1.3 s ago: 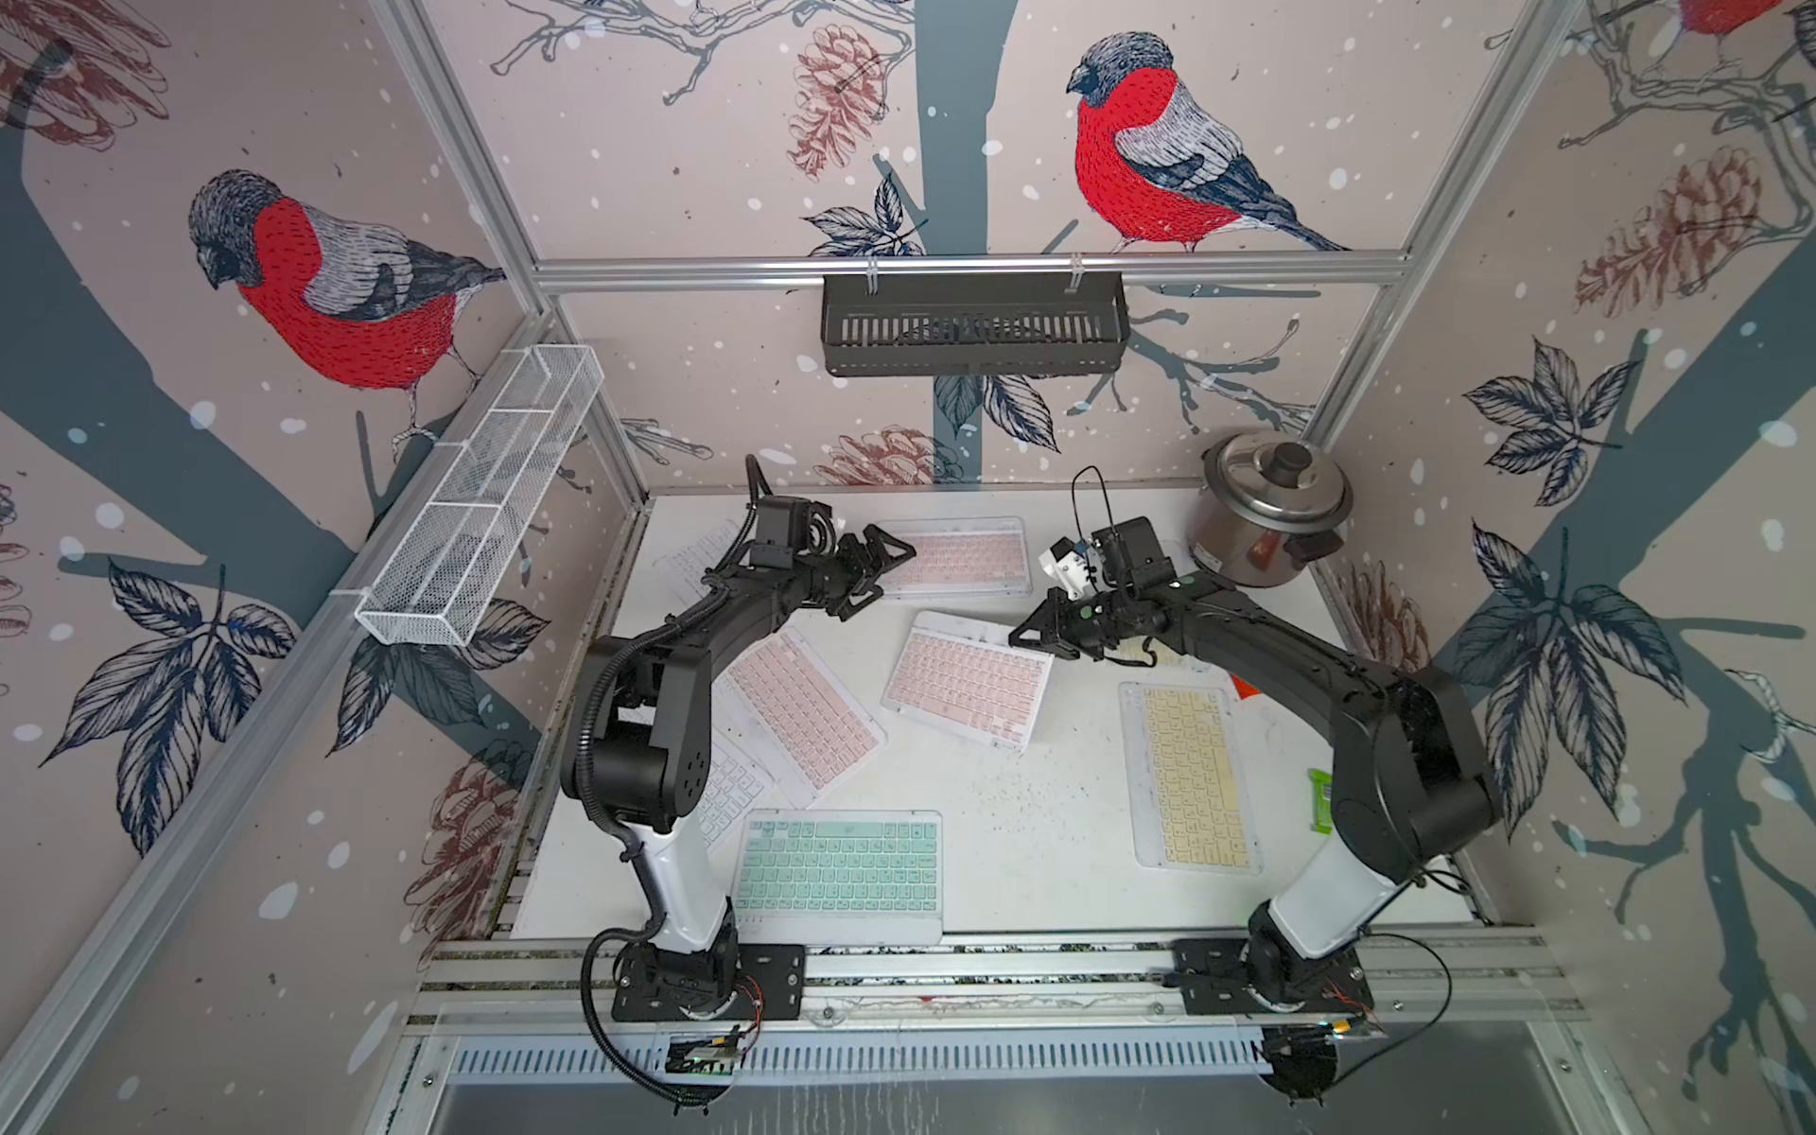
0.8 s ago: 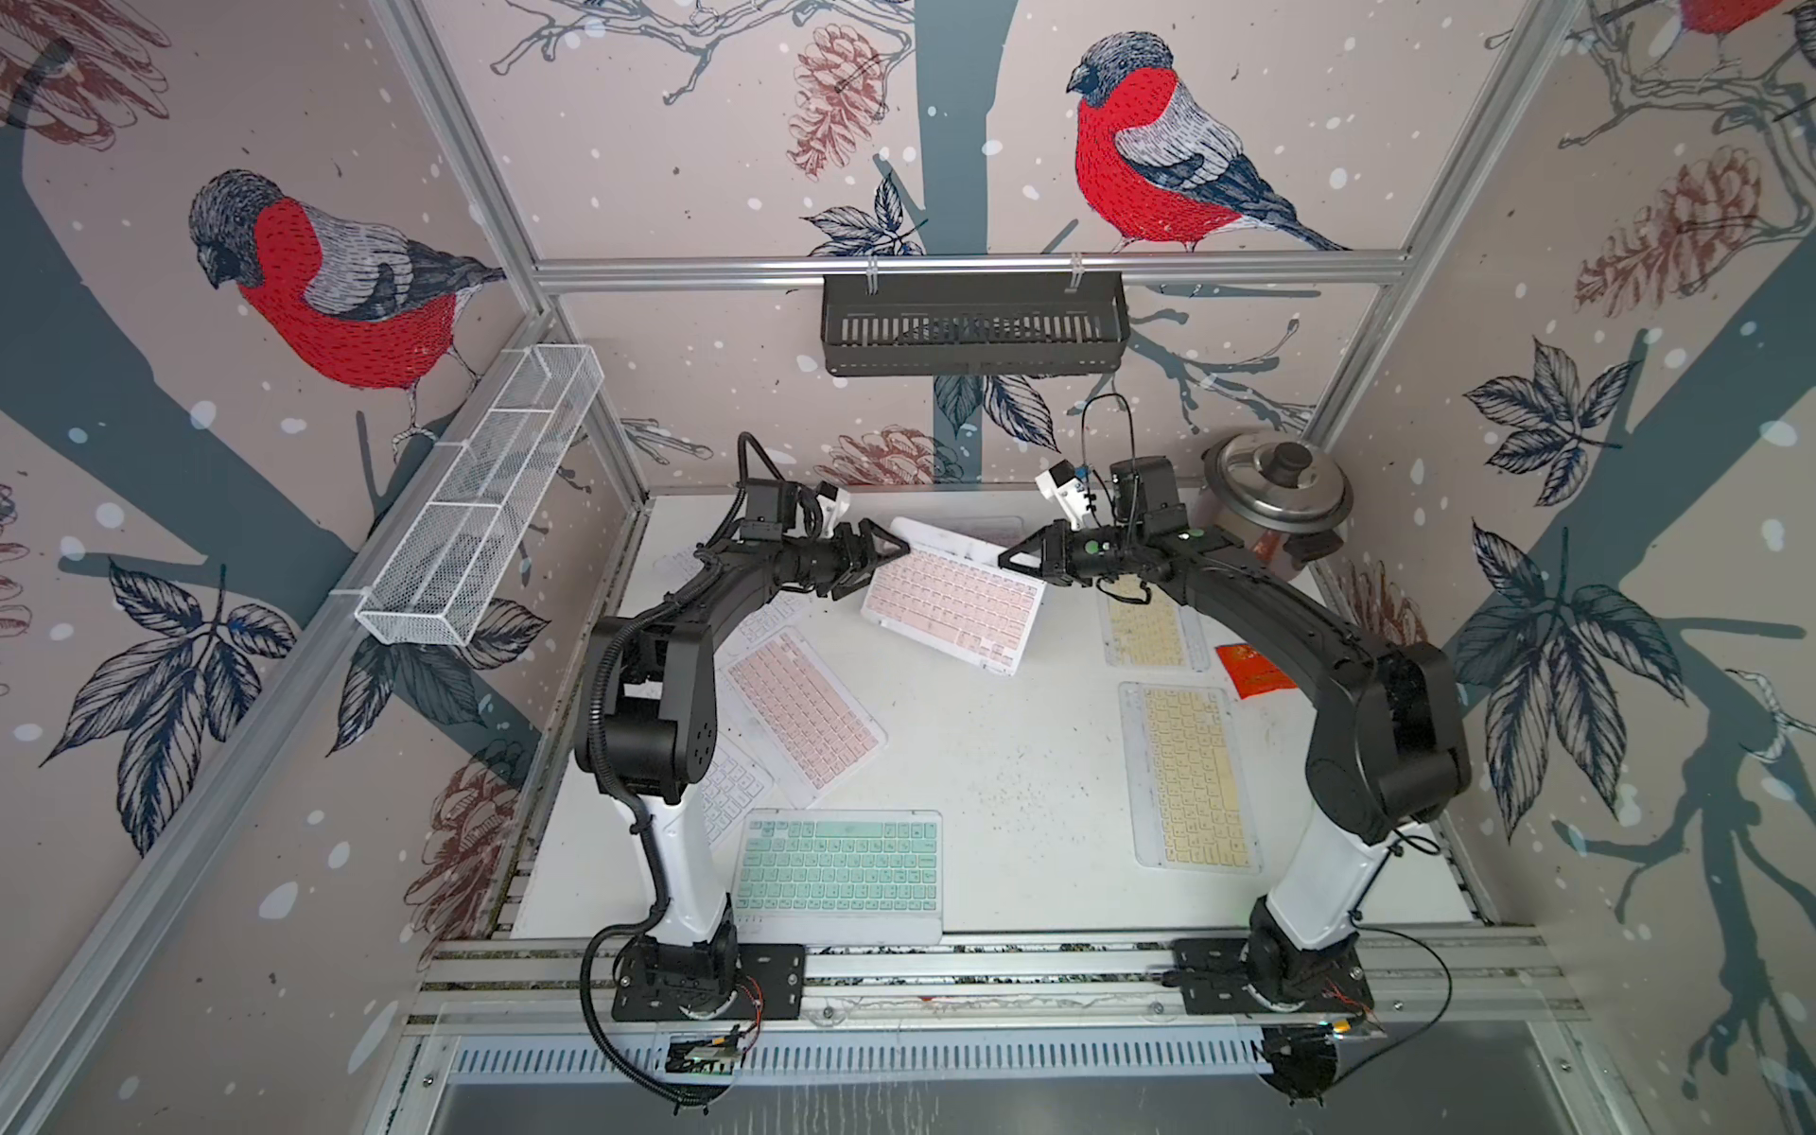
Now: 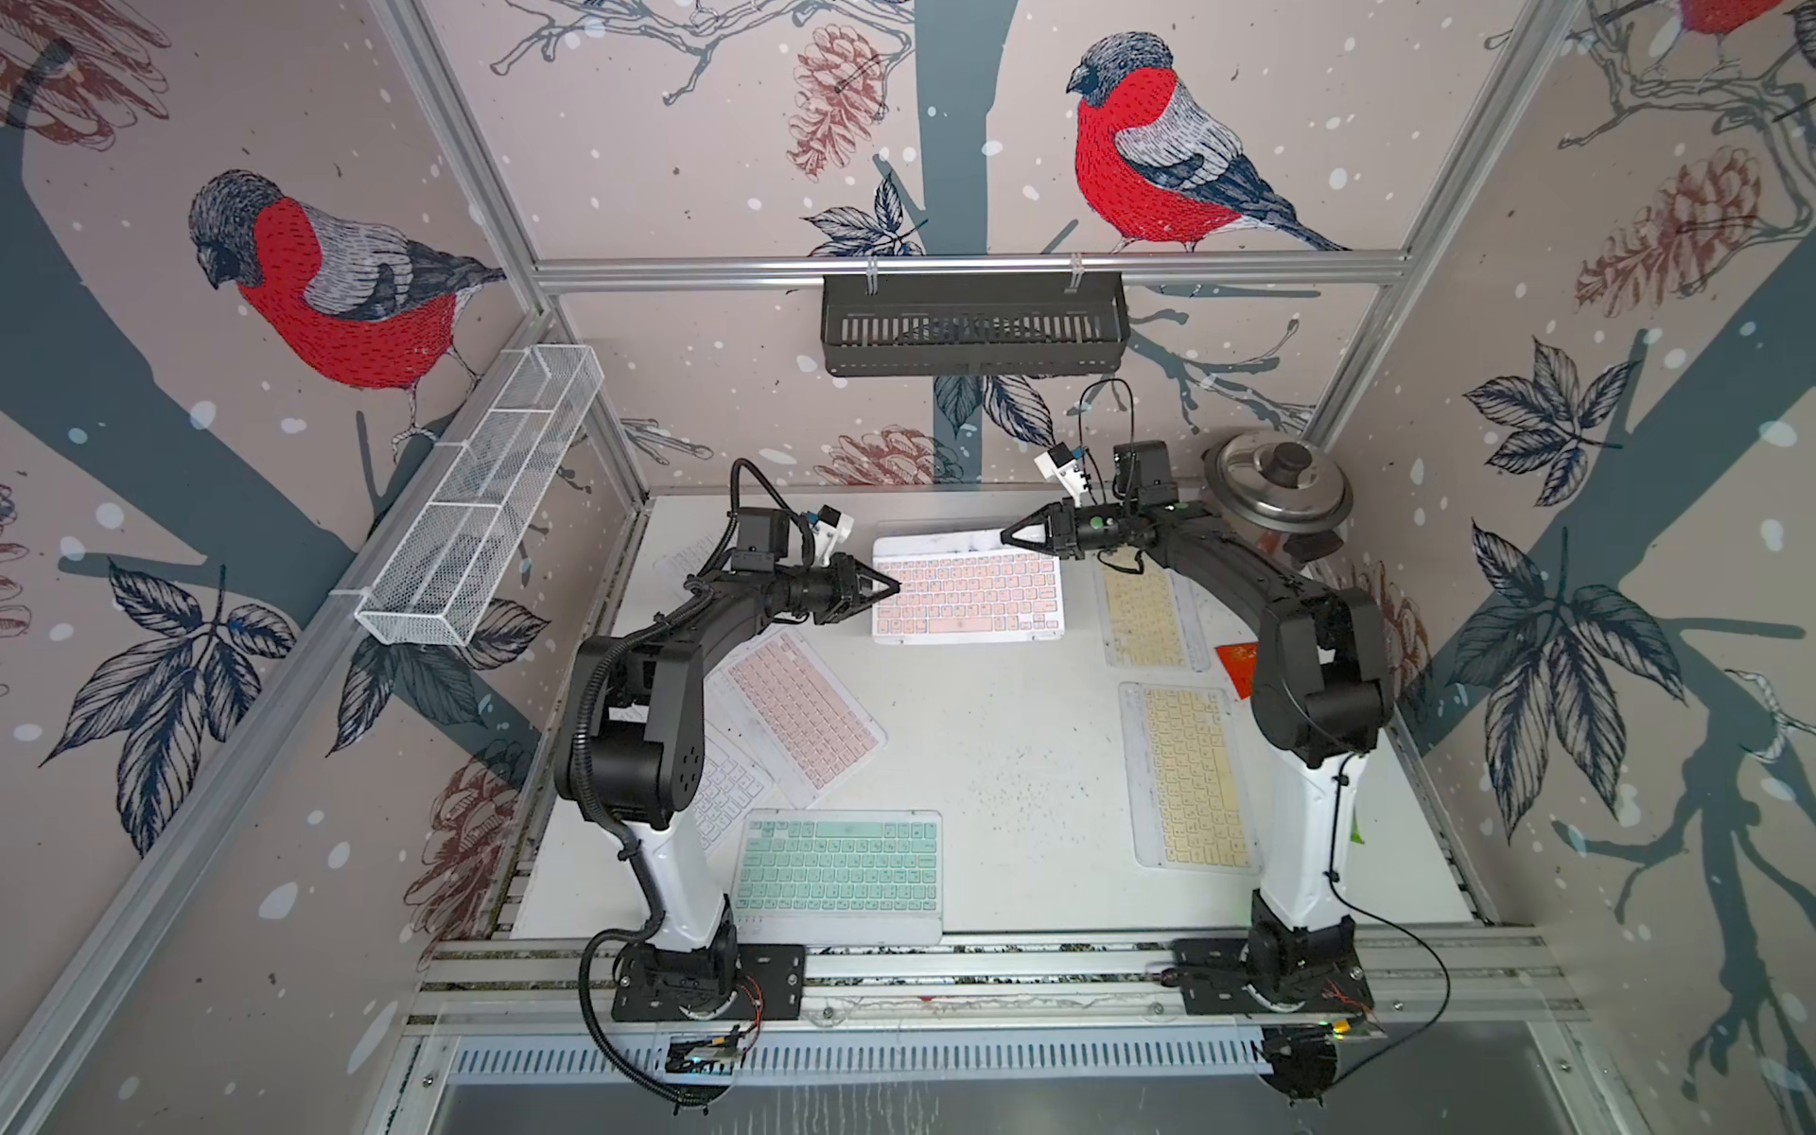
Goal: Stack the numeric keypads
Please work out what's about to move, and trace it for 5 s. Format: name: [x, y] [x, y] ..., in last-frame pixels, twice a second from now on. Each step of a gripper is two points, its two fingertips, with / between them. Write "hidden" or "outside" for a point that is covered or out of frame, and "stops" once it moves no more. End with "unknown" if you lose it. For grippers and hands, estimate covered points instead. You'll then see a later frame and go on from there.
pink keyboard: [968, 587] [961, 574] [954, 561] stops
robot's left gripper: [896, 590]/[901, 586] [918, 567]/[919, 566] [905, 534]/[906, 533] [891, 540]/[891, 539] [889, 546]/[889, 545] [887, 543]/[887, 541] [886, 546]/[888, 542] [880, 550]/[892, 530] [864, 552]/[888, 527] [857, 547]/[888, 524] [867, 544]/[903, 525]
robot's right gripper: [1000, 537]/[1001, 538] [1009, 519]/[1028, 535] [1025, 526]/[1051, 548] [1014, 539]/[1043, 561] [1005, 549]/[1036, 571] [1000, 550]/[1031, 572] [1001, 553]/[1034, 574] [996, 551]/[1031, 571] [997, 552]/[1037, 569] stops

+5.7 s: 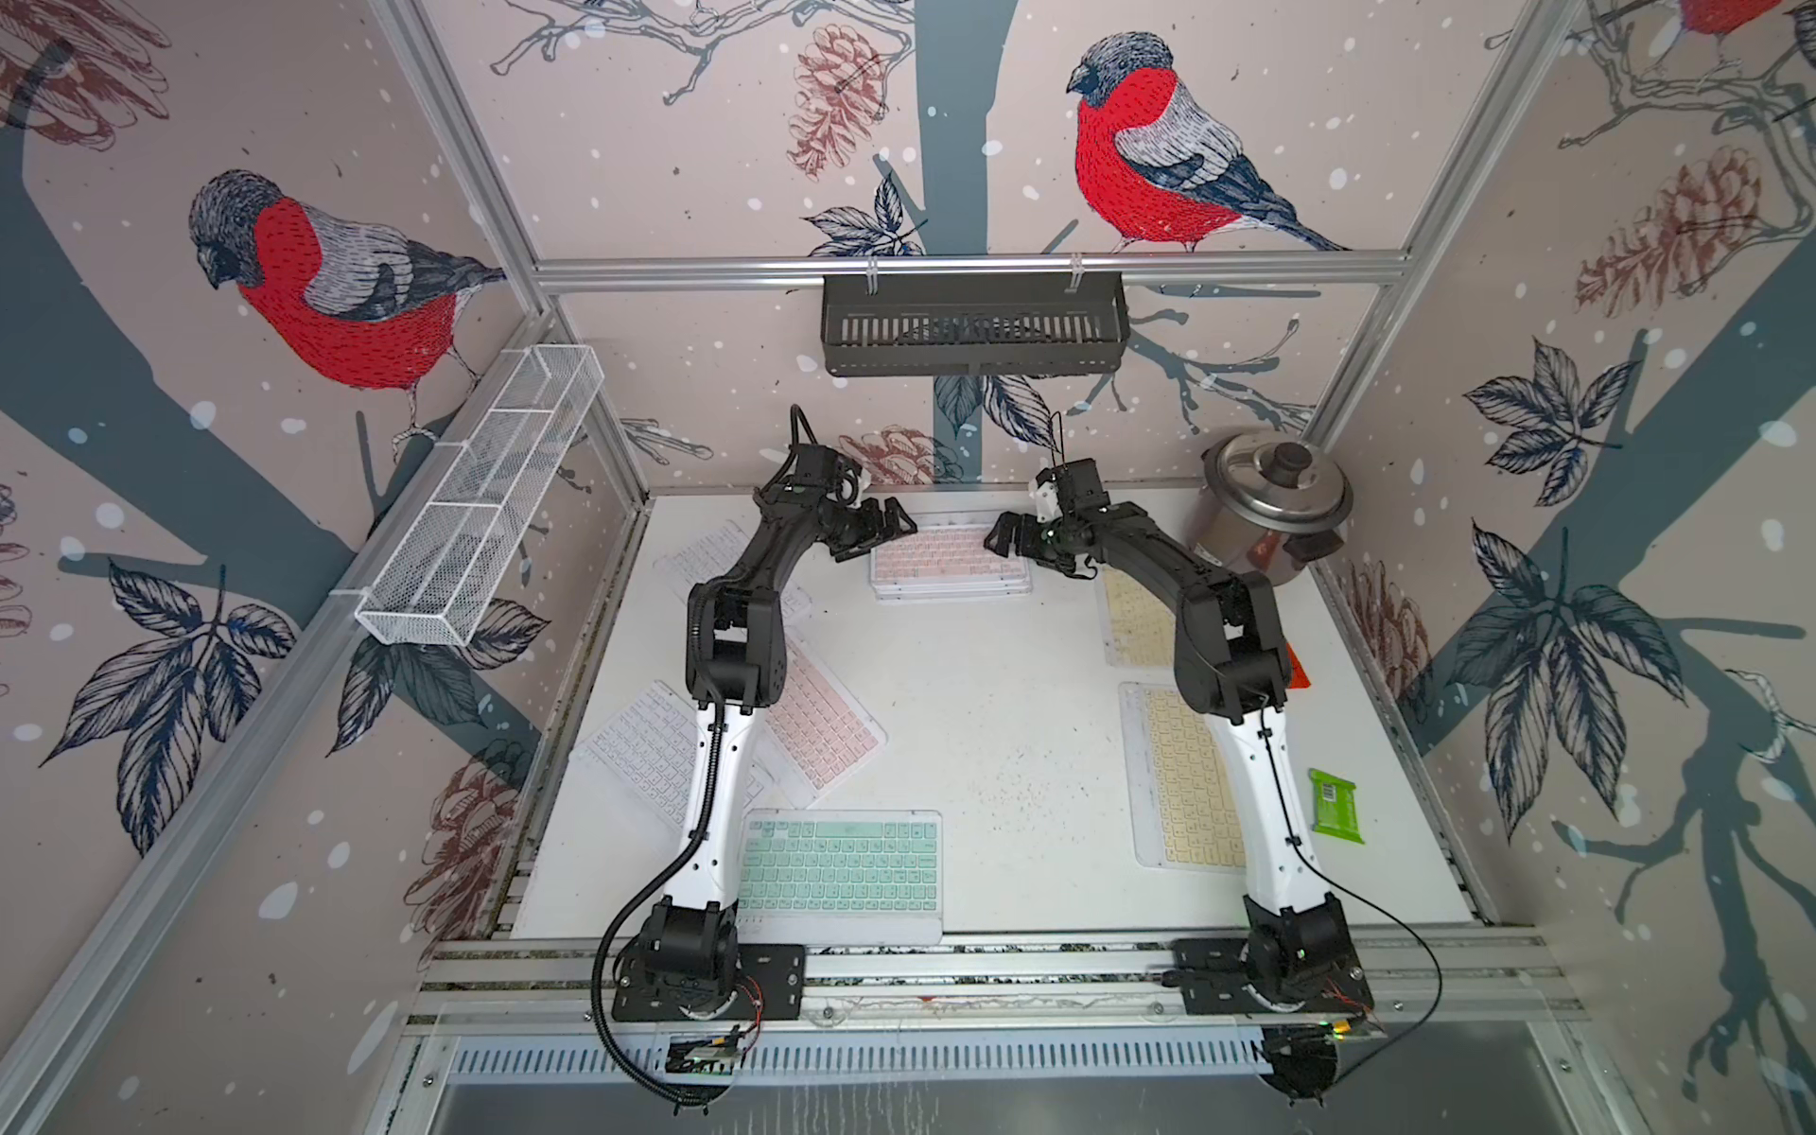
yellow keyboard: [1189, 775] [1189, 775] [1189, 775] [1189, 775] [1189, 775] [1189, 775] [1189, 775] [1189, 775] [1168, 780] [1149, 791] [1139, 797]
robot's left gripper: [876, 546]/[916, 528] [880, 550]/[921, 532] [850, 543]/[895, 525] [848, 516]/[894, 503] [870, 513]/[913, 503] [862, 513]/[906, 500] [904, 537]/[952, 520] [1049, 652]/[1096, 638] [1043, 684]/[1089, 667] [1004, 734]/[1053, 714] [1041, 780]/[1092, 758]
robot's right gripper: [985, 543]/[1032, 556] [982, 547]/[1030, 560] [997, 562]/[1047, 573] [995, 602]/[1050, 603] [987, 600]/[1046, 594] [987, 598]/[1045, 593] [1098, 611]/[1159, 629] [1208, 689]/[1260, 736] [1136, 691]/[1186, 730] [1140, 692]/[1192, 731] [1133, 706]/[1186, 740]

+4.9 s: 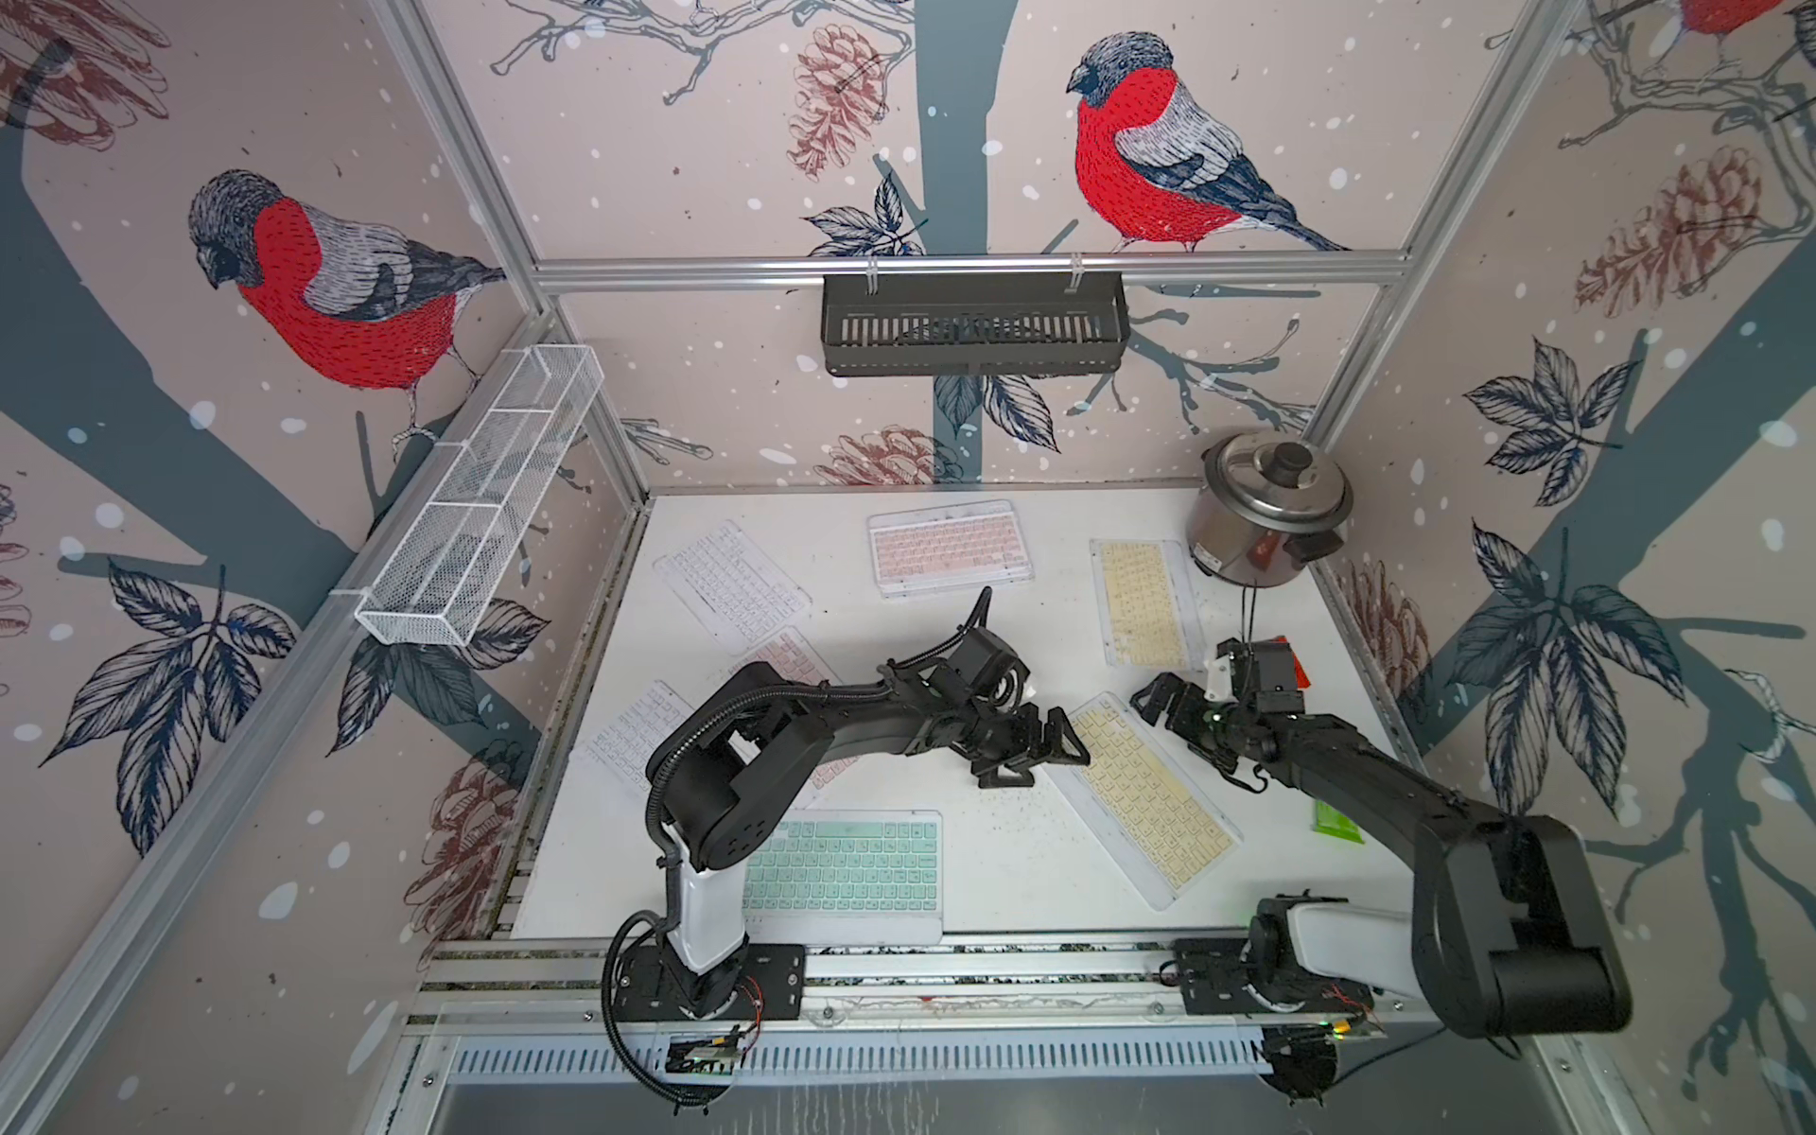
yellow keyboard: [1138, 797] [1144, 797] [1056, 770] [1007, 754] [990, 748] [981, 737] [987, 719] [990, 707] [988, 700] [982, 681] [976, 662]
robot's left gripper: [1037, 780]/[1089, 759] [1047, 751]/[1091, 725] [1010, 694]/[1049, 664] [933, 696]/[975, 664] [912, 731]/[955, 697] [955, 677]/[995, 647] [971, 607]/[1010, 576] [888, 701]/[930, 664] [913, 711]/[953, 675] [888, 645]/[928, 612] [891, 650]/[931, 617]
robot's right gripper: [1134, 703]/[1187, 738] [1117, 710]/[1168, 742] [1068, 695]/[1118, 727] [1033, 732]/[1084, 752] [988, 739]/[1034, 760] [992, 741]/[1035, 763] [1015, 704]/[1052, 736] [1046, 652]/[1094, 673] [1038, 668]/[1087, 684] [1007, 648]/[1051, 667] [1016, 627]/[1057, 649]

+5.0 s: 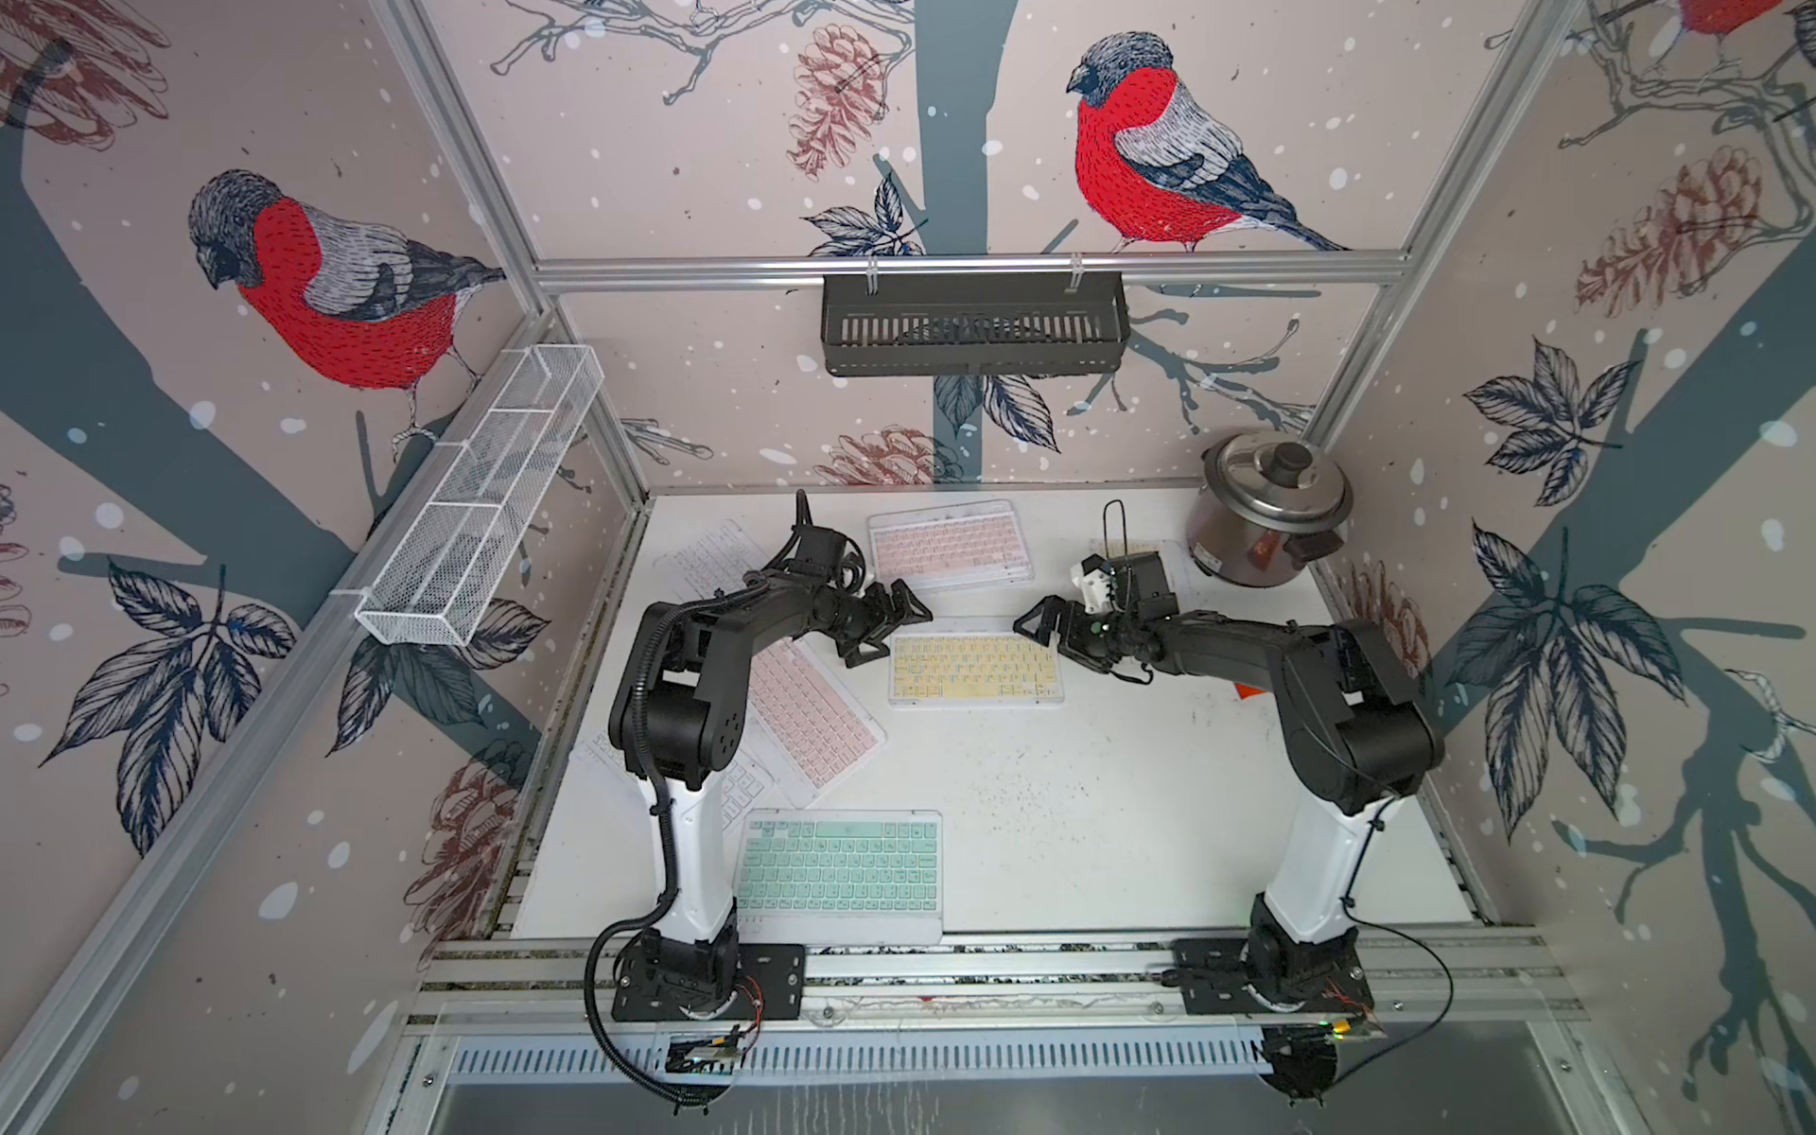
robot's right gripper: [1016, 627]/[1057, 649] [1023, 604]/[1059, 626] [1024, 589]/[1057, 612] [1024, 591]/[1054, 614] [1017, 595]/[1040, 619] [1031, 583]/[1060, 608] [1026, 576]/[1055, 598] [1030, 578]/[1054, 603] [1038, 570]/[1060, 596] [1025, 564]/[1049, 588] [1027, 563]/[1047, 589]

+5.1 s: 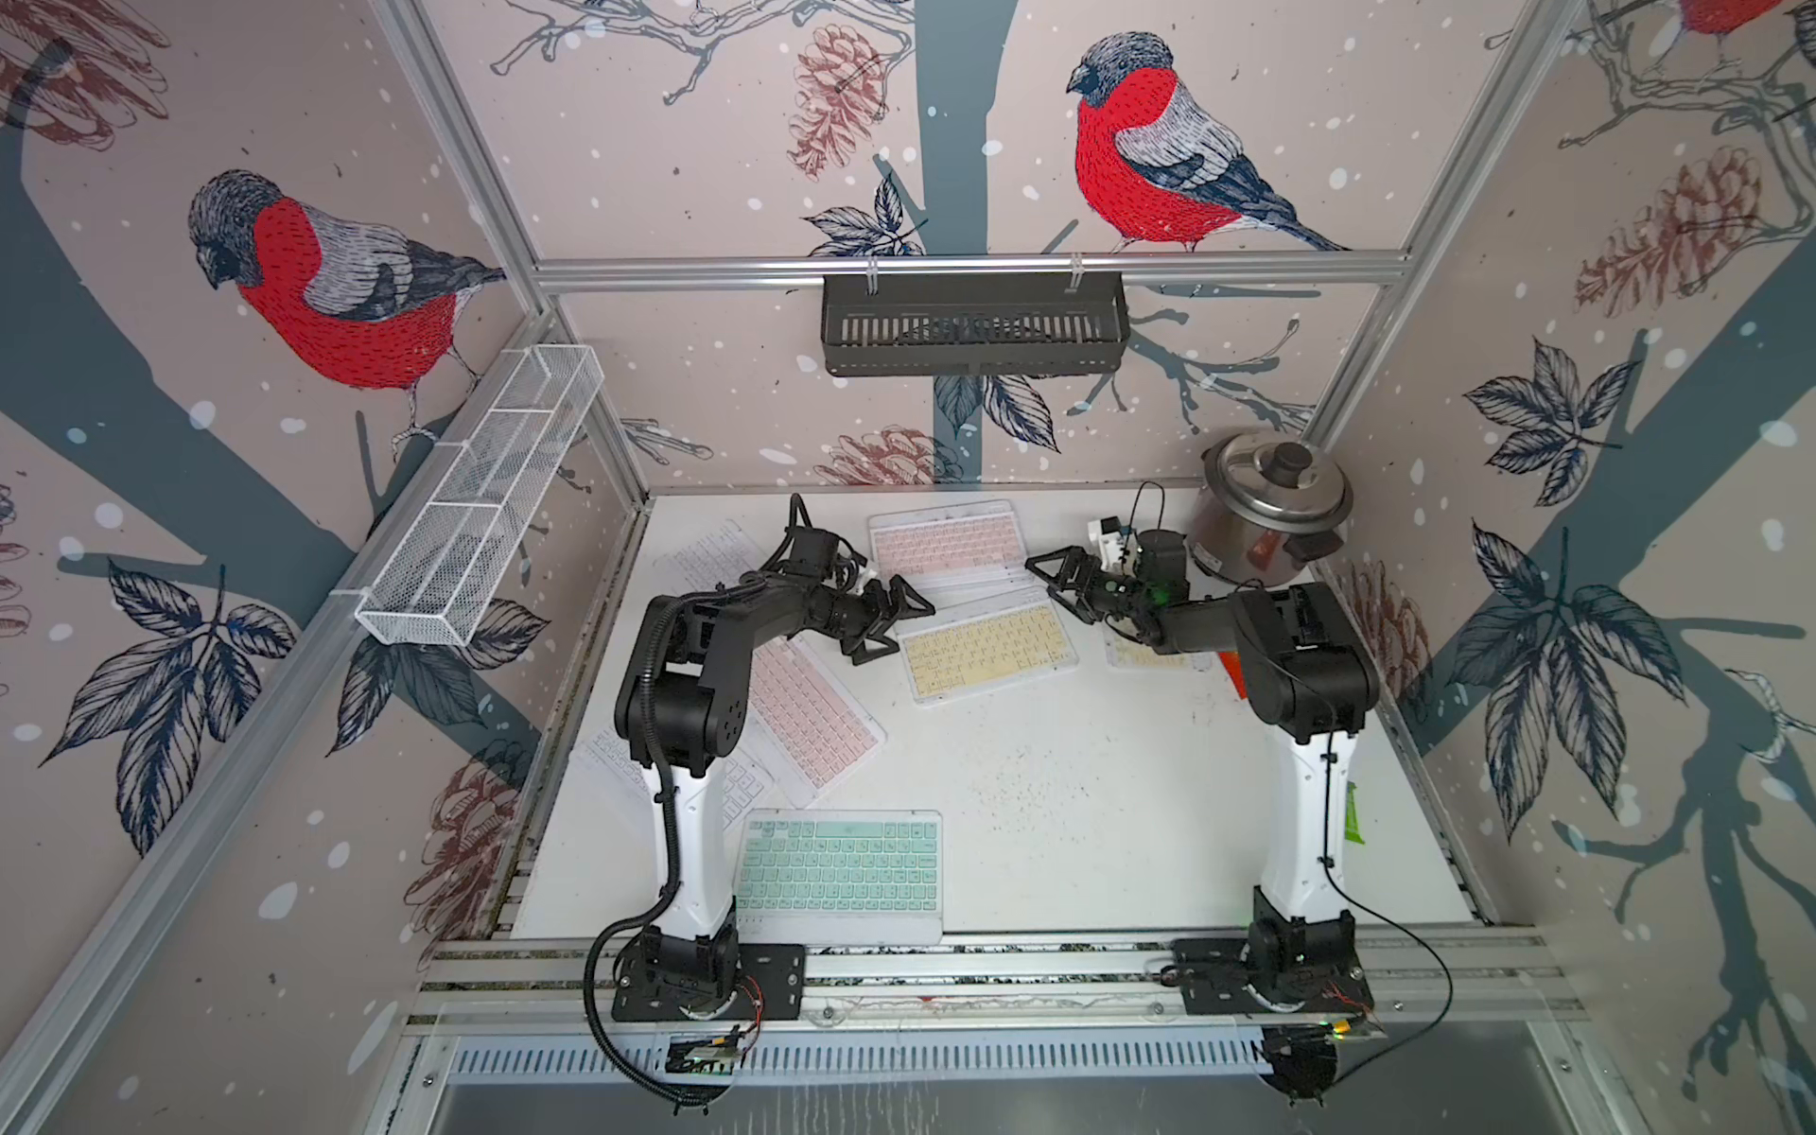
robot's right gripper: [1027, 563]/[1046, 589] [1029, 559]/[1048, 583] [1024, 550]/[1046, 571] [1015, 540]/[1038, 561] [1017, 521]/[1031, 551] [1029, 508]/[1028, 545] [1034, 506]/[1030, 547] [1022, 525]/[1013, 573] [1012, 538]/[1022, 588] [1014, 622]/[1047, 657] [1048, 667]/[1057, 673]

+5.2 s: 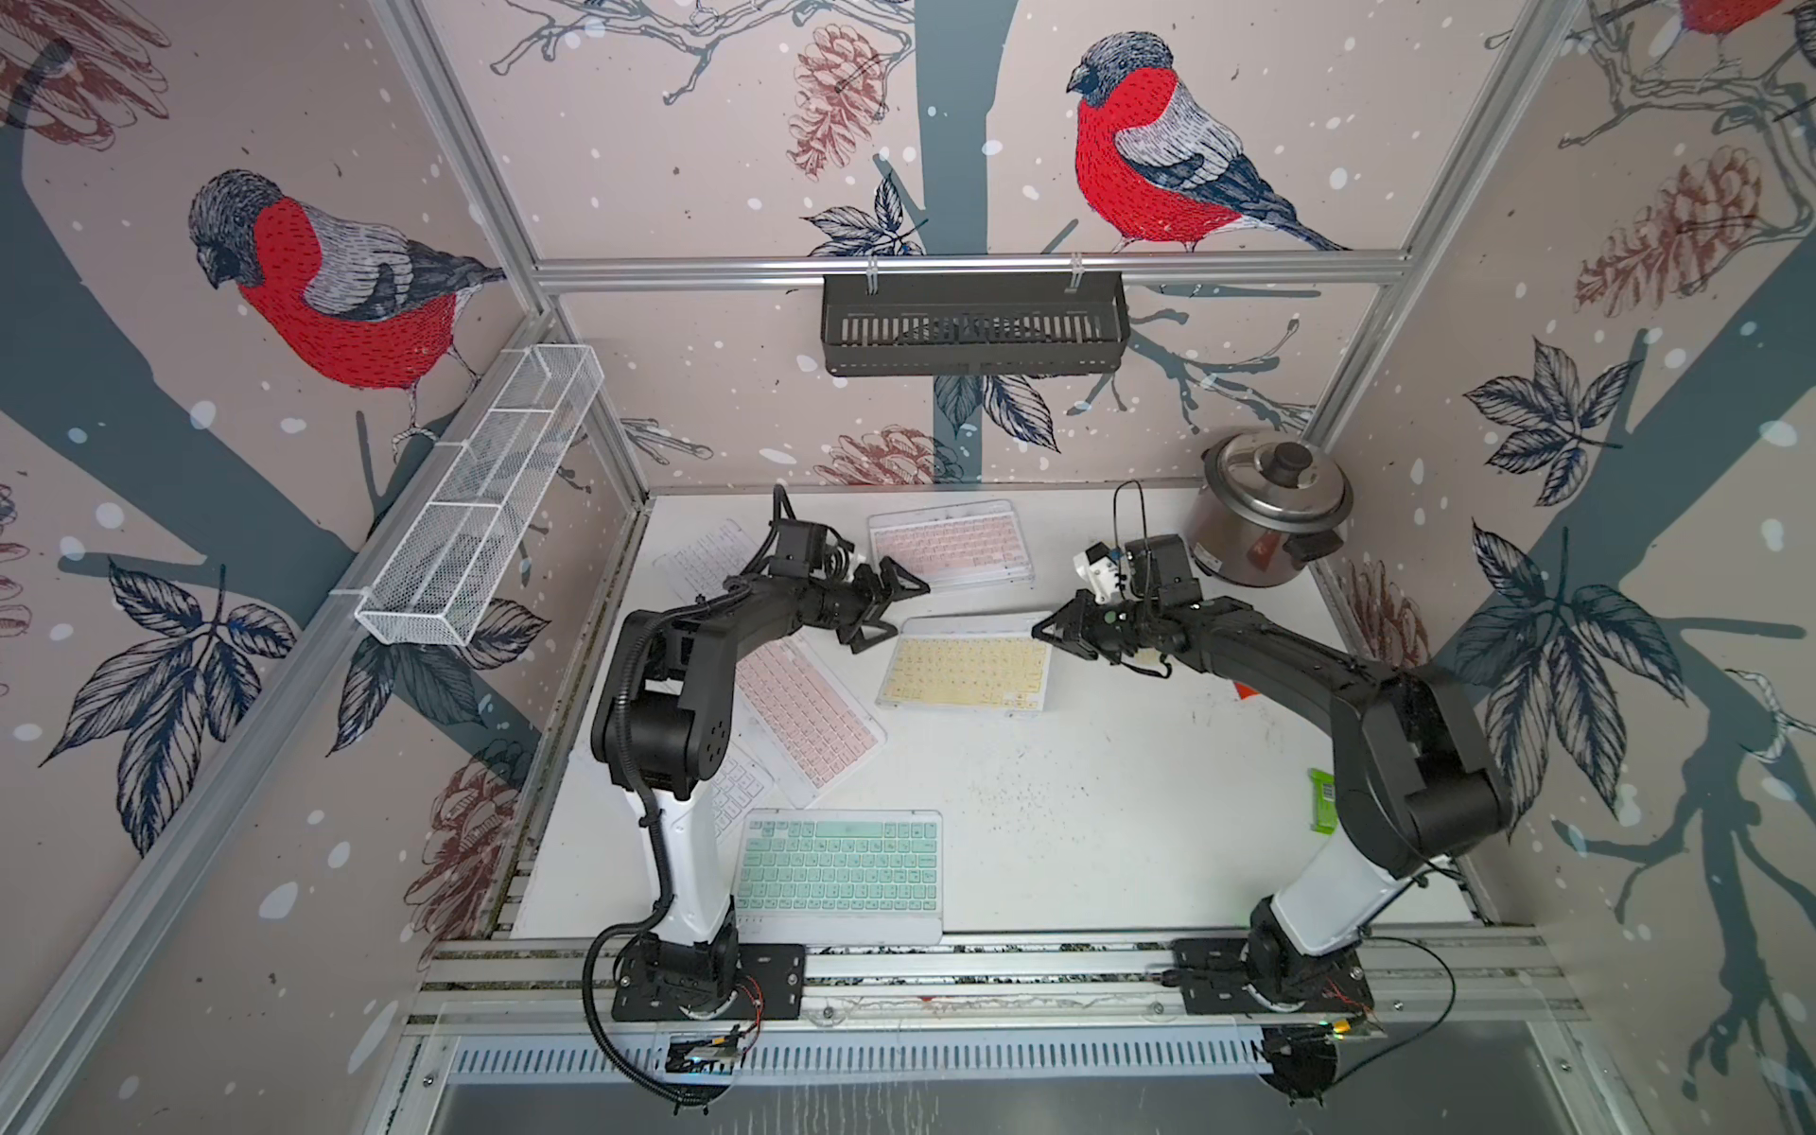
yellow keyboard: [965, 664] [954, 579] [942, 562] [939, 565] [939, 569] [939, 570] [933, 571] stops
robot's left gripper: [897, 624]/[926, 585] [857, 547]/[893, 513] [854, 540]/[893, 513] [857, 559]/[895, 534] [849, 557]/[886, 529] [859, 559]/[890, 526] [869, 560]/[897, 529] [867, 563]/[897, 531] [835, 576]/[864, 539] [837, 626]/[865, 584] [855, 616]/[882, 574]
robot's right gripper: [1037, 630]/[1040, 632] [1016, 539]/[1019, 540] [1003, 519]/[1004, 520] [1006, 507]/[1008, 510] [1007, 497]/[1029, 513] [987, 516]/[1021, 531] [983, 530]/[1017, 547] [984, 546]/[1018, 570] [986, 597]/[1031, 611] [962, 640]/[1023, 637] [963, 611]/[1023, 614]

